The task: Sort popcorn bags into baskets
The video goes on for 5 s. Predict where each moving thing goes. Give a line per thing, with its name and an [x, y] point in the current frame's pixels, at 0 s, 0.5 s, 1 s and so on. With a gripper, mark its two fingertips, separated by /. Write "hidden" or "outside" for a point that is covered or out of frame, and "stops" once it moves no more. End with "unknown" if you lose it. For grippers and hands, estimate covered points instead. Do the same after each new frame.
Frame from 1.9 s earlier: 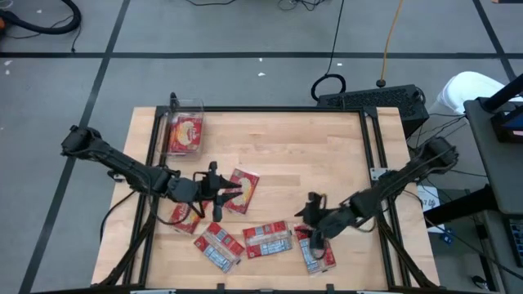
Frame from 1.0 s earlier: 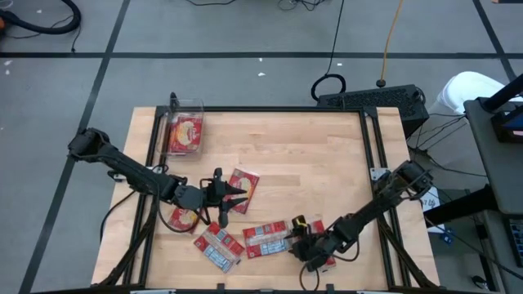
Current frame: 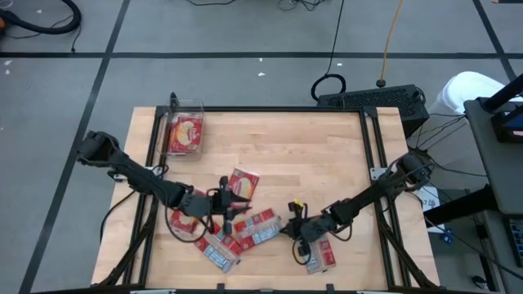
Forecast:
red popcorn bag: [257, 229] [257, 228] [257, 227] [258, 227] [258, 225] [257, 224] [253, 219] [250, 212] [248, 205] [253, 198] [261, 181]
robot's left gripper: [251, 201]/[252, 208] [252, 213]/[253, 222] [248, 220]/[248, 226] [246, 225]/[247, 226] [246, 223]/[246, 224] [247, 221]/[247, 221] [243, 204]/[244, 209] [245, 197]/[247, 211] [246, 198]/[248, 209] [249, 197]/[249, 198] [257, 183]/[258, 184]
robot's right gripper: [279, 232]/[279, 231] [276, 223]/[276, 223] [284, 227]/[281, 218] [286, 226]/[280, 219] [286, 220]/[279, 216] [278, 221]/[276, 220] [272, 218]/[272, 218] [267, 201]/[267, 201] [266, 195]/[266, 195] [266, 188]/[266, 187] [290, 171]/[293, 163]

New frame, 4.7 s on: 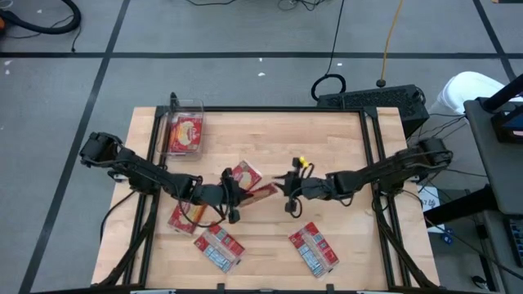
red popcorn bag: [257, 195] [265, 172] [271, 156] [274, 152] [274, 155] [273, 153] [272, 152] [272, 157] [273, 165] stops
robot's left gripper: [253, 194]/[253, 195] [260, 177]/[260, 177] [261, 152]/[262, 153] [263, 151]/[263, 152] [263, 152]/[263, 153] [261, 147]/[261, 149] [261, 151]/[262, 152] [261, 153]/[262, 157] [255, 156]/[258, 165] [263, 164]/[265, 173] [265, 167]/[265, 168]
robot's right gripper: [272, 180]/[273, 177] [296, 172]/[300, 163] [295, 164]/[299, 155] [279, 161]/[281, 151] [276, 167]/[277, 156] [284, 163]/[284, 152] [273, 160]/[273, 150] [271, 160]/[271, 158] [275, 171]/[275, 169] stops

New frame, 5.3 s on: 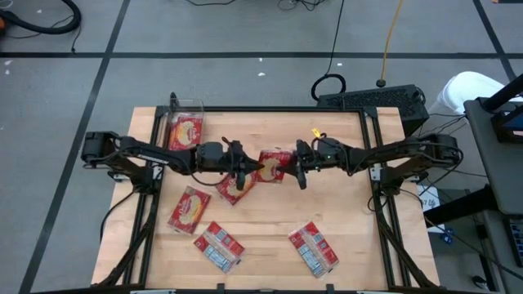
red popcorn bag: [274, 166] [249, 147] [213, 127] [187, 118] [189, 126] [188, 128] stops
robot's left gripper: [263, 165]/[263, 165] [247, 148]/[247, 149] [203, 126]/[203, 126] [179, 117]/[179, 117] [183, 122]/[184, 122] [181, 125]/[182, 125] [180, 125]/[182, 126] [173, 122]/[182, 124] [201, 120]/[207, 125] [236, 144]/[239, 149] [237, 162]/[239, 167]
robot's right gripper: [276, 168]/[276, 164] [287, 164]/[287, 156] [294, 168]/[295, 160] [298, 170]/[298, 162] [297, 173]/[297, 165] [297, 174]/[297, 165] [297, 174]/[297, 165] [297, 174]/[297, 165] [297, 173]/[297, 165] [295, 180]/[295, 172] [286, 184]/[286, 175]

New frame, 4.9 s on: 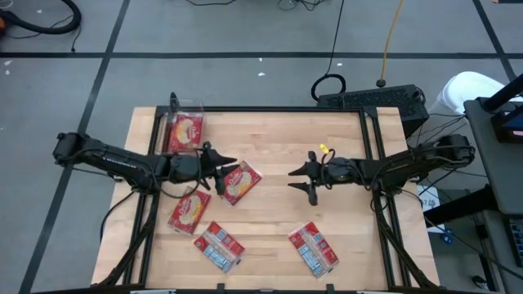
red popcorn bag: [239, 183] [239, 183] [239, 183] [239, 183] [240, 184] [243, 186] [249, 193] [254, 198] [253, 199] [250, 194] [253, 170]
robot's left gripper: [237, 160]/[239, 165] [242, 172]/[244, 176] [244, 171]/[246, 175] [244, 171]/[246, 176] [243, 172]/[246, 176] [239, 178]/[242, 182] [239, 191]/[242, 194] [243, 190]/[245, 194] [244, 189]/[247, 193] [248, 188]/[250, 192] [243, 173]/[246, 177]
robot's right gripper: [288, 184]/[288, 175] [278, 185]/[278, 175] [260, 182]/[260, 171] [257, 184]/[257, 174] [257, 183]/[257, 182] [267, 203]/[267, 202] [272, 216]/[272, 212] [268, 188]/[269, 176] [265, 199]/[266, 189] [265, 194]/[265, 193] [268, 168]/[268, 168]

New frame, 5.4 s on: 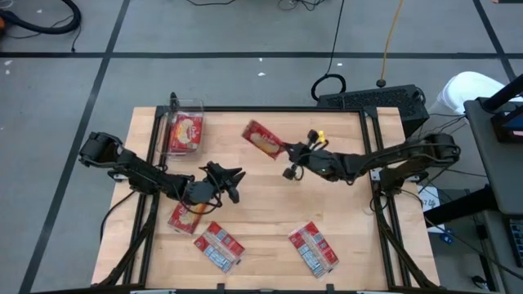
red popcorn bag: [263, 139] [269, 141] [275, 143] [276, 149] [273, 158] [270, 163] [260, 172] [258, 176] [261, 169] [266, 166] [269, 164]
robot's left gripper: [242, 169]/[245, 173] [244, 158]/[251, 167] [260, 148]/[269, 157] [253, 140]/[263, 151] [252, 138]/[261, 153] [264, 159]/[264, 161] [255, 167]/[255, 168] [256, 170]/[256, 171] [251, 155]/[254, 163] [251, 161]/[256, 170] [257, 161]/[260, 170]
robot's right gripper: [282, 145]/[282, 145] [297, 144]/[297, 144] [300, 149]/[300, 149] [299, 155]/[299, 155] [294, 163]/[294, 163] [292, 166]/[292, 166] [283, 180]/[284, 173] [265, 182]/[265, 172] [265, 169]/[265, 168] [276, 159]/[276, 159] [275, 164]/[275, 163]

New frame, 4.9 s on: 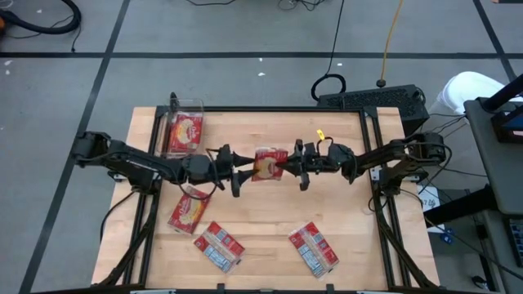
red popcorn bag: [270, 164] [268, 166] [251, 151] [229, 133] [208, 117] [188, 108] [189, 120] [188, 125] stops
robot's left gripper: [256, 160]/[259, 170] [262, 166]/[263, 168] [260, 164]/[260, 165] [234, 137]/[235, 137] [204, 120]/[205, 120] [186, 111]/[187, 111] [184, 120]/[185, 120] [183, 125]/[184, 125] [179, 125]/[184, 126] [177, 111]/[181, 112] [188, 120]/[189, 121]
robot's right gripper: [275, 164]/[275, 163] [274, 164]/[274, 163] [275, 160]/[275, 156] [276, 151]/[277, 144] stops

